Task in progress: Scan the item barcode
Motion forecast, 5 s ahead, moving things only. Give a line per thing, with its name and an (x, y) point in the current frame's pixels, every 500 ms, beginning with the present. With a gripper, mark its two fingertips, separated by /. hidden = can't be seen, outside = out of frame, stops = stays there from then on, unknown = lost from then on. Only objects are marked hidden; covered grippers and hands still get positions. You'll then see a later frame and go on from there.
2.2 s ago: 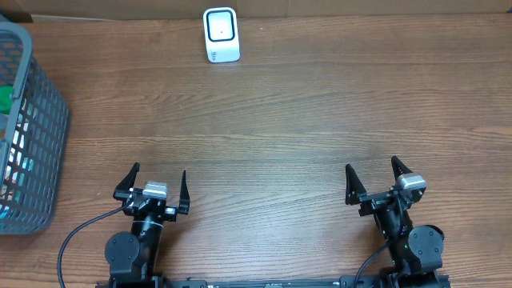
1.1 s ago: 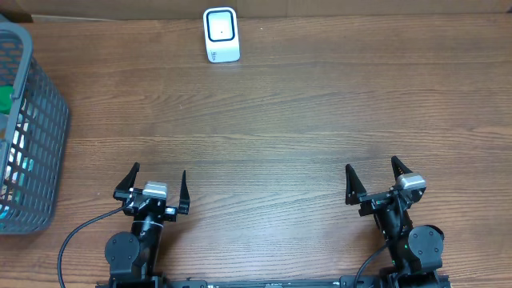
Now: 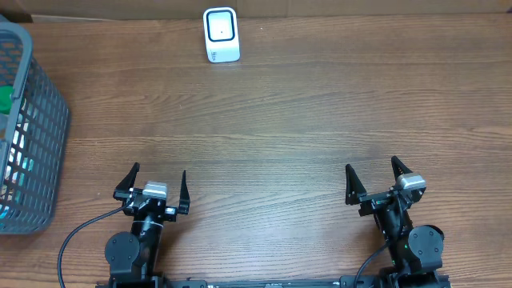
robot's left gripper: (139, 165)/(183, 172) (139, 165)/(183, 172) (139, 165)/(183, 172) (139, 165)/(183, 172) (139, 165)/(183, 172) (138, 167)/(182, 173) (128, 144)/(176, 152) (127, 110)/(175, 113) (96, 78)/(144, 69) outside outside

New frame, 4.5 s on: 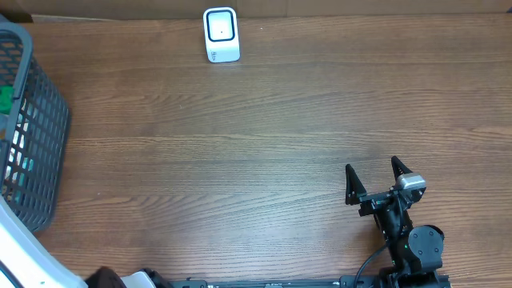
jar with green lid: (3, 101) (3, 101) (3, 101) (3, 101) hidden hidden hidden hidden hidden (189, 86) (262, 116)
robot's left gripper: outside outside outside/(9, 83) outside/(29, 86) outside/(28, 87) outside/(20, 89) outside/(17, 86) outside (32, 37)/(61, 26) (176, 76)/(202, 76) (264, 97)/(286, 102)

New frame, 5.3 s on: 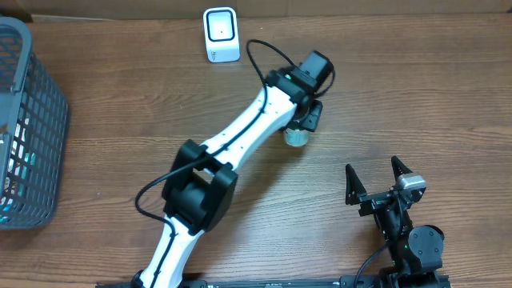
beige and brown snack pouch: (8, 148) (8, 148) (8, 148) (8, 148) (8, 148) (8, 148) (8, 148) (8, 148) (6, 143) (2, 136) hidden
robot's left gripper: (288, 114)/(309, 120) (283, 117)/(318, 126) (269, 78)/(310, 87) (12, 84)/(60, 54) outside outside outside/(23, 144) outside/(24, 147) outside/(7, 153) outside outside

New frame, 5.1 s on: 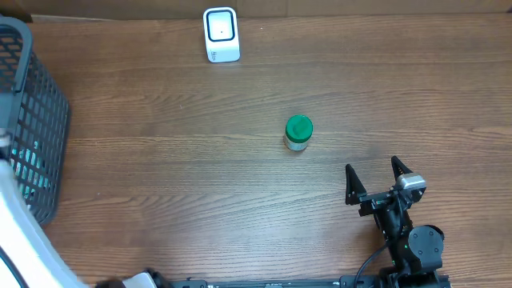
beige and brown snack pouch: hidden (140, 88) (171, 108) (201, 129) (207, 133) stops
robot's left gripper: outside (143, 74)/(144, 74) (203, 118)/(203, 118) (193, 124)/(226, 116) (155, 67)/(197, 58) outside/(24, 54) outside outside outside outside/(11, 147) (3, 176)/(34, 156)

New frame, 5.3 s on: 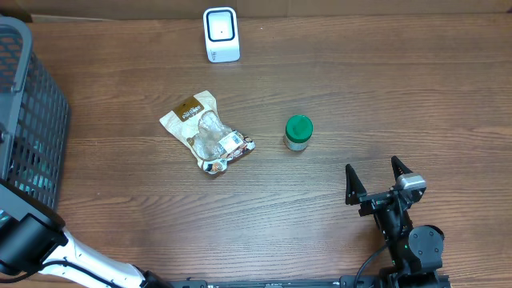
beige and brown snack pouch: (207, 133) (207, 133) (207, 133) (207, 133) (207, 133) (207, 133) (212, 131) (226, 130) (231, 130) stops
teal wrapped packet: (25, 172) (25, 172) (25, 172) hidden (92, 110) (159, 141) (174, 141) (186, 139) stops
robot's left gripper: (13, 172)/(35, 158) (24, 164)/(25, 163) (6, 160)/(7, 159) outside (119, 93)/(120, 93) (170, 147)/(171, 146) (169, 139)/(170, 138) (178, 135)/(193, 132) (140, 91)/(181, 83) outside/(8, 80) outside

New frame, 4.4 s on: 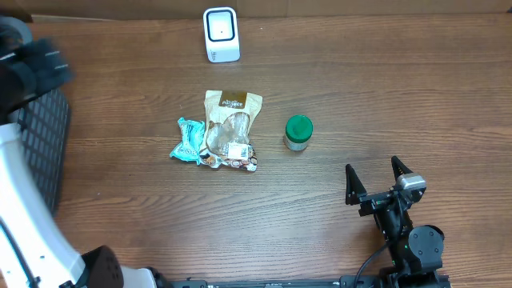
small teal tissue pack: hidden (8, 208) hidden hidden hidden hidden hidden (137, 127) (147, 133) (153, 137) (157, 139)
robot's left gripper: (8, 91)/(55, 64) outside outside (7, 220)/(24, 192) (18, 210)/(18, 209) outside (53, 102)/(53, 101) (138, 127)/(138, 127) (154, 138)/(156, 137) (149, 132)/(168, 129) (70, 62)/(114, 52)

